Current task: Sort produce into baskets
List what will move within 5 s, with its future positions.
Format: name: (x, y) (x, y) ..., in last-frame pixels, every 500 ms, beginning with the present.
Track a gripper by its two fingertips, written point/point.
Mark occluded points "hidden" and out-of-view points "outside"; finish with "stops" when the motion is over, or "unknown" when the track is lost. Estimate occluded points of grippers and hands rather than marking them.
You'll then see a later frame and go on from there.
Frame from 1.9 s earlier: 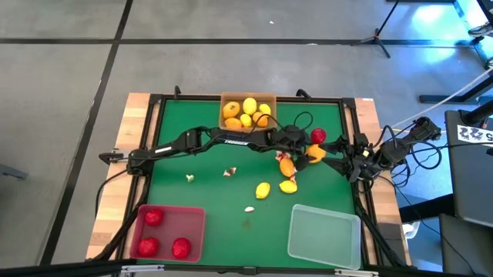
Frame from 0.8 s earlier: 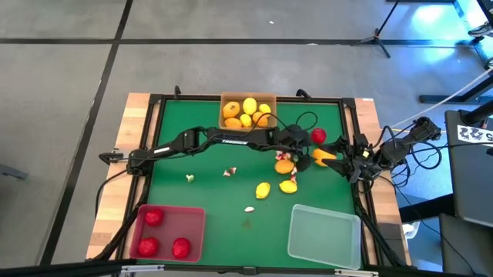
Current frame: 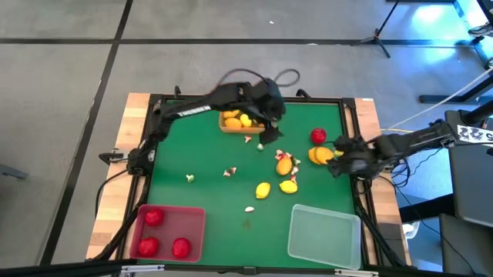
large orange-yellow mango: (320, 155) (319, 156) (317, 156) (312, 157) (309, 159) (306, 149) (303, 131) (300, 113) (297, 106) (293, 107) (291, 108)
robot's left gripper: (280, 119)/(282, 135) (261, 105)/(262, 123) (252, 109)/(253, 126) (252, 108)/(253, 125) (248, 109)/(249, 126) (244, 104)/(246, 121) (246, 95)/(247, 113) (261, 87)/(258, 107) (286, 91)/(282, 111) (291, 96)/(287, 114) (292, 100)/(288, 117)
robot's right gripper: (326, 160)/(337, 149) (325, 165)/(334, 152) (323, 166)/(329, 149) (315, 168)/(320, 151) (306, 170)/(311, 154) (306, 168)/(311, 156) (295, 158)/(301, 144) (288, 125)/(293, 109) (293, 119)/(295, 100) (288, 121)/(288, 102) (281, 124)/(281, 105)

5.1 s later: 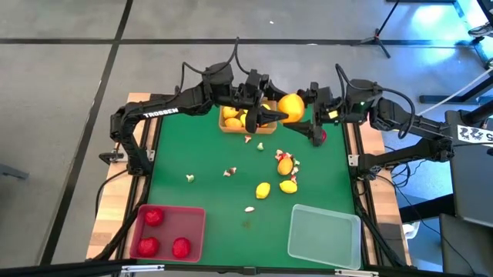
large orange-yellow mango: (291, 109) (291, 108) (290, 107) (291, 110) (280, 100) (268, 92) (264, 97) (260, 103) (258, 106) (257, 109) (257, 110)
robot's left gripper: (292, 101)/(288, 118) (293, 101)/(289, 118) (293, 102)/(289, 118) (293, 103)/(289, 118) (289, 96)/(286, 111) (262, 76)/(265, 89) (262, 90)/(269, 98) (258, 99)/(266, 107) (256, 100)/(265, 106) (255, 100)/(266, 107) (263, 81)/(272, 88)
robot's right gripper: (281, 124)/(281, 105) (280, 123)/(281, 104) (279, 122)/(280, 103) (280, 125)/(279, 105) (280, 130)/(280, 108) (296, 129)/(298, 108) (301, 130)/(304, 111) (302, 132)/(305, 113) (302, 131)/(306, 111) (302, 131)/(306, 112) (317, 121)/(319, 99)

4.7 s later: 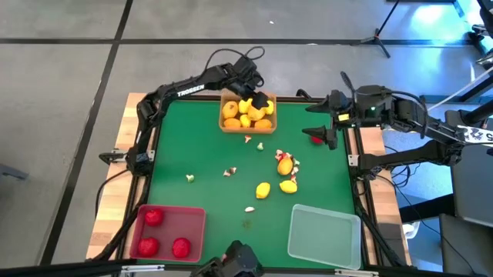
robot's left gripper: (259, 99)/(269, 106) (253, 65)/(259, 76) (200, 61)/(205, 80) (184, 84)/(189, 99) (163, 89)/(165, 101) (165, 97)/(168, 106) (180, 106)/(184, 114) (185, 109)/(186, 116) (186, 111)/(188, 117) (197, 118)/(201, 121) (194, 119)/(201, 117)
robot's right gripper: (303, 130)/(307, 110) (338, 119)/(339, 95) (361, 119)/(362, 97) (361, 121)/(361, 99) (390, 116)/(390, 96) (363, 125)/(363, 109) (355, 126)/(358, 112) (334, 135)/(341, 126) (314, 136)/(324, 123) (312, 129)/(324, 117) (314, 122)/(328, 112)

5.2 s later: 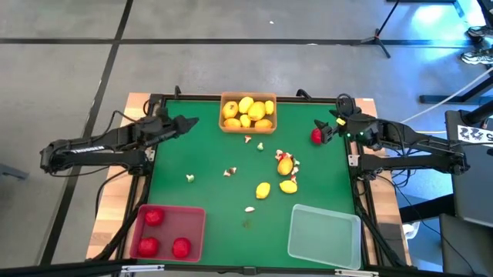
red apple: (318, 135) (318, 135) (318, 135) (318, 135) (318, 136) (319, 136) (319, 136) (319, 136) (313, 136) (290, 134) (268, 145)
robot's left gripper: (191, 124)/(199, 120) (195, 115)/(201, 115) (192, 109)/(200, 111) (192, 111)/(200, 112) (191, 113)/(200, 114) (191, 113)/(200, 114) (192, 113)/(200, 114) (192, 113)/(200, 114) (192, 113)/(200, 114) (192, 113)/(200, 114) (201, 115)/(202, 120)
robot's right gripper: (314, 120)/(330, 111) (316, 131)/(332, 123) (319, 135)/(337, 129) (312, 133)/(329, 128) (311, 138)/(328, 131) (312, 136)/(328, 131) (311, 138)/(326, 134) (313, 138)/(324, 135) (308, 140)/(317, 137) (282, 132)/(290, 129) (260, 126)/(265, 120)

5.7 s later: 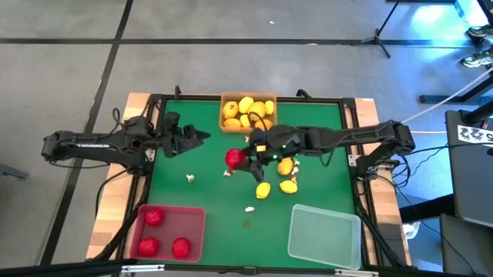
red apple: (236, 159) (234, 152) (233, 149) stops
robot's left gripper: (211, 136)/(204, 143) (223, 140)/(214, 149) (232, 141)/(226, 152) (232, 139)/(226, 151) (234, 138)/(228, 150) (236, 138)/(230, 150) (235, 138)/(231, 149) (235, 138)/(231, 148) (234, 136)/(231, 145) (231, 129)/(227, 137) (232, 130)/(229, 140)
robot's right gripper: (233, 165)/(236, 155) (230, 161)/(233, 150) (230, 157)/(233, 145) (229, 155)/(232, 144) (226, 156)/(229, 145) (225, 154)/(229, 143) (225, 153)/(229, 142) (226, 154)/(229, 142) (226, 154)/(230, 141) (235, 163)/(240, 150) (231, 162)/(235, 149)

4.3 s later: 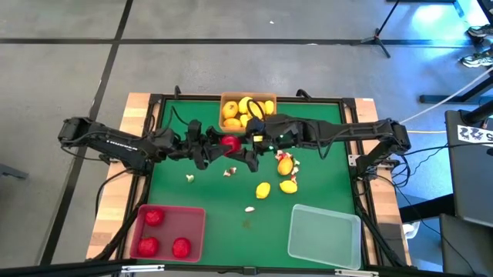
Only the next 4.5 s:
red apple: (230, 145) (230, 148) (230, 150) (228, 144) (228, 144) (228, 145) (228, 145) (212, 172) (184, 214) (162, 219)
robot's left gripper: (234, 135)/(231, 144) (230, 127)/(226, 137) (234, 134)/(232, 144) (234, 135)/(232, 146) (234, 136)/(232, 147) (235, 137)/(232, 147) (234, 134)/(231, 144) (222, 166)/(215, 175) (193, 214)/(193, 224) (169, 214)/(176, 225)
robot's right gripper: (228, 157)/(233, 144) (234, 162)/(238, 150) (227, 158)/(230, 145) (225, 150)/(229, 139) (225, 150)/(229, 138) (224, 152)/(229, 136) (230, 158)/(236, 143) (249, 171)/(255, 154) stops

